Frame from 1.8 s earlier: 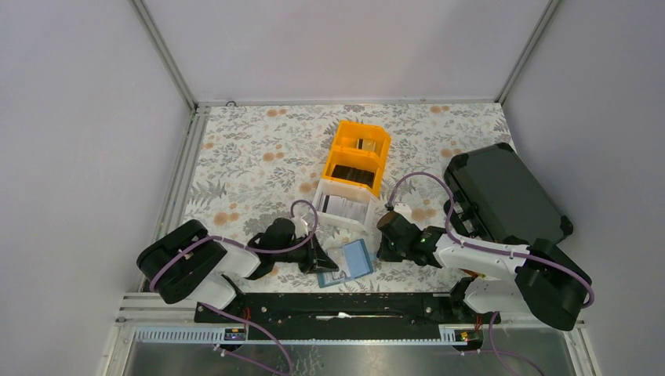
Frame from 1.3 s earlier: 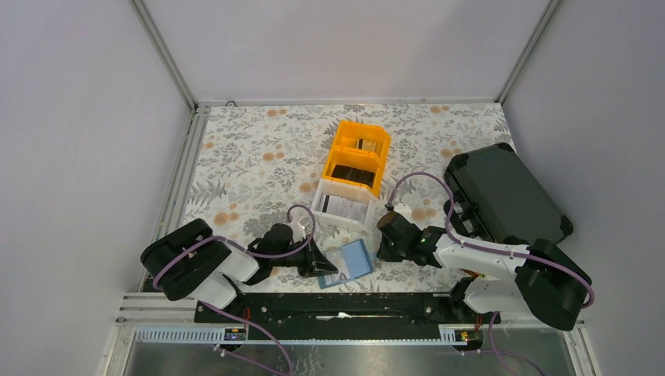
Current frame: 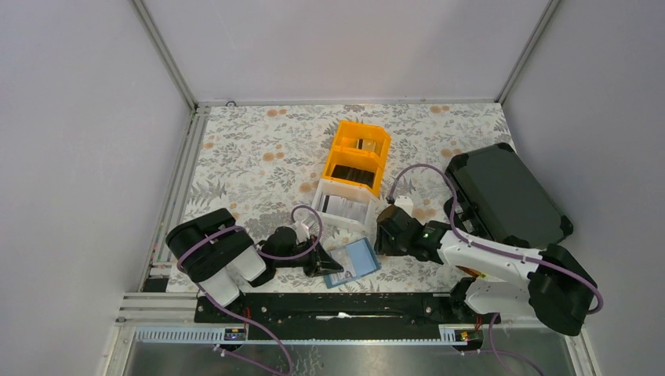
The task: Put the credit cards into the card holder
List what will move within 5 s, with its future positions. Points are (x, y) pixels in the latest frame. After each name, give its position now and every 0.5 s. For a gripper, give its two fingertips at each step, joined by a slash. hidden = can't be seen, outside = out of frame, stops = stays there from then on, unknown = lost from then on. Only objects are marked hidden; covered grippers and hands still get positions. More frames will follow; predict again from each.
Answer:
robot's left gripper: (343, 269)/(343, 268) (343, 269)/(343, 268) (344, 268)/(344, 268) (344, 267)/(344, 267) (343, 268)/(346, 266) (336, 262)/(348, 258) (337, 263)/(347, 262) (339, 263)/(350, 262) (341, 264)/(351, 264) (342, 262)/(355, 261) (322, 252)/(341, 250)
robot's right gripper: (375, 247)/(386, 247) (364, 245)/(376, 244) (372, 260)/(382, 258) (372, 263)/(372, 263) (371, 263)/(371, 263) (371, 263)/(371, 263) (370, 263)/(370, 263) (370, 263)/(370, 263) (370, 263)/(370, 263) (372, 261)/(374, 261) (364, 254)/(368, 254)

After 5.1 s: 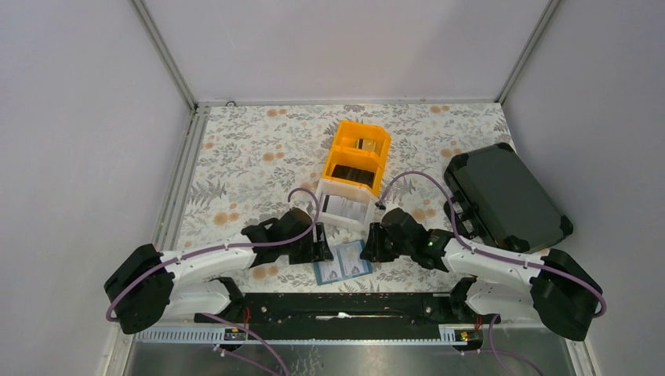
silver credit card: (353, 260) (355, 260) (355, 260) (357, 260) (351, 256) (344, 255) (338, 257) hidden hidden hidden hidden
robot's left gripper: (314, 259)/(332, 257) (313, 262)/(328, 259) (317, 261)/(325, 259) (320, 260)/(327, 259) (320, 260)/(327, 259) (321, 260)/(327, 259) (319, 257)/(328, 255) (316, 254)/(327, 252) (303, 240)/(326, 230) (320, 220)/(336, 207) (318, 206)/(327, 200)
robot's right gripper: (361, 256)/(365, 256) (361, 263)/(366, 263) (359, 263)/(361, 263) (359, 262)/(360, 262) (354, 254)/(356, 254) (345, 257)/(347, 257) (335, 262)/(341, 260) (337, 260)/(349, 257) (344, 239)/(366, 232) (356, 210)/(379, 204) (354, 216)/(376, 213)

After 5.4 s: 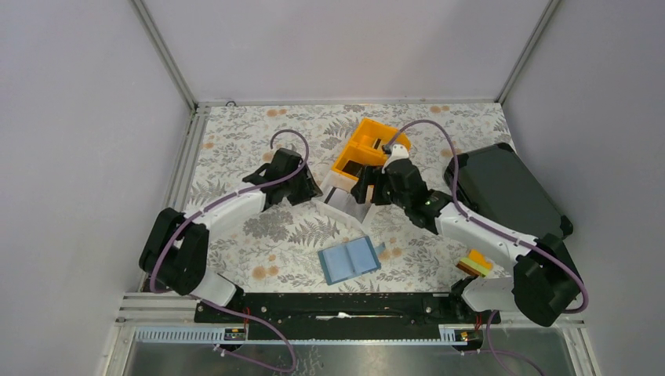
joined orange and white bins: (362, 172) (360, 170) (354, 168) (353, 168) (354, 168) (352, 177) (345, 184) (343, 185) (343, 185) (340, 186) (337, 187)
black credit card: (361, 171) (360, 169) (354, 168) (353, 167) (354, 167) (352, 177) (344, 184) (341, 185) (341, 185) (339, 186) (336, 187)
robot's left gripper: (312, 198)/(321, 193) (314, 191)/(320, 191) (304, 186)/(308, 187) (288, 187)/(313, 180) (307, 206)/(321, 196) (296, 192)/(301, 188) (284, 181)/(287, 180) (269, 165)/(293, 160) (306, 177)/(329, 170) (317, 180)/(324, 179) (312, 178)/(325, 178)
robot's right gripper: (353, 190)/(375, 189) (369, 177)/(392, 178) (369, 179)/(391, 181) (369, 183)/(392, 185) (370, 186)/(392, 187) (369, 189)/(391, 190) (367, 191)/(387, 190) (357, 189)/(375, 183) (352, 182)/(370, 174) (343, 198)/(356, 184) (337, 194)/(346, 181)

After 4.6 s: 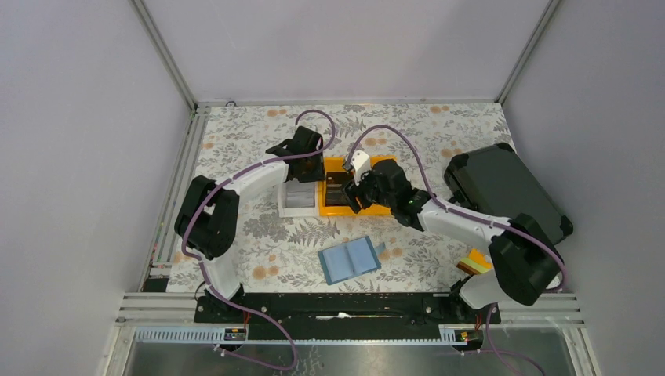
robot's left gripper: (316, 179)/(323, 178) (306, 180)/(322, 180) (274, 168)/(296, 165) (273, 184)/(284, 182) stops
robot's right gripper: (342, 197)/(354, 184) (335, 190)/(343, 177) (334, 188)/(340, 175) (329, 192)/(332, 180) (337, 186)/(339, 178) (335, 183)/(336, 176) stops

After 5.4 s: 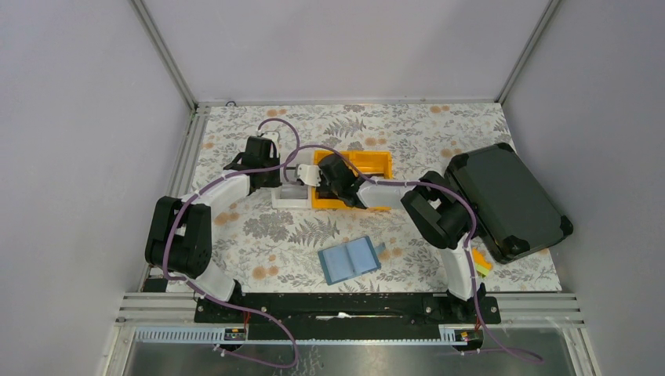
black credit card: hidden hidden hidden hidden hidden hidden (335, 173) (348, 169) (344, 175) (341, 175) (334, 174)
robot's left gripper: (276, 180)/(279, 180) (276, 180)/(279, 181) (276, 181)/(279, 181) (276, 181)/(279, 181) (276, 181)/(279, 181) (275, 181)/(278, 181) (259, 174)/(283, 174) (297, 167)/(315, 164) (327, 164)/(335, 164) (336, 173)/(337, 173) (332, 173)/(332, 173)
robot's right gripper: (334, 174)/(335, 171) (336, 171)/(336, 168) (336, 170)/(336, 168) (336, 169)/(337, 167) (336, 171)/(336, 171) (337, 167)/(337, 167) (332, 168)/(332, 168) (350, 169)/(350, 169) (344, 177)/(344, 177) (344, 177)/(344, 177) (345, 171)/(352, 166)

